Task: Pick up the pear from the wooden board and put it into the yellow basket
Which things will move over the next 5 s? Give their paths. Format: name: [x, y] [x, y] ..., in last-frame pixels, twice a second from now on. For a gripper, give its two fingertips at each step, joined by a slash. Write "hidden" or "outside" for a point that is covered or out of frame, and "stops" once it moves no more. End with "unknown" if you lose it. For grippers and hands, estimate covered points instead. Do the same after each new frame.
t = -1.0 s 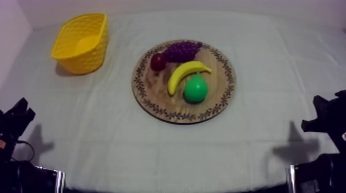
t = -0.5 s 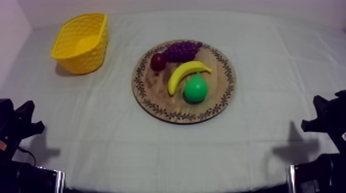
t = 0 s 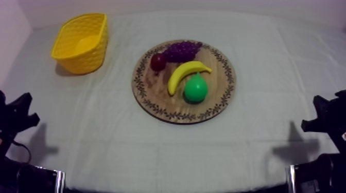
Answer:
green pear: [196, 89] [196, 89] [196, 89] [196, 89] [196, 89] [196, 89] [196, 89] [196, 89] [195, 90] [197, 90] [186, 67]
robot's left gripper: [30, 97]/[30, 97] [22, 60]/[22, 60] [47, 40]/[48, 40] [100, 52]/[100, 52] [153, 64]/[153, 64] [170, 77]/[170, 77] [143, 72]/[177, 86] [149, 74]/[186, 91] [166, 82]/[202, 98] [182, 83]/[218, 92] [183, 86]/[211, 92]

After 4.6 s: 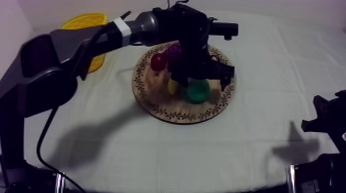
green pear: [198, 89] [183, 61] [169, 33] [142, 6] [92, 7] [83, 28] [87, 39] stops
robot's left gripper: [183, 83]/[218, 92] [183, 86]/[207, 92] [177, 76]/[201, 81] [127, 6]/[150, 0] [73, 11]/[92, 3] [79, 42]/[97, 36] [73, 47]/[97, 39] [61, 34]/[68, 31] [33, 45]/[33, 45] [34, 99]/[34, 99] [31, 103]/[31, 103]

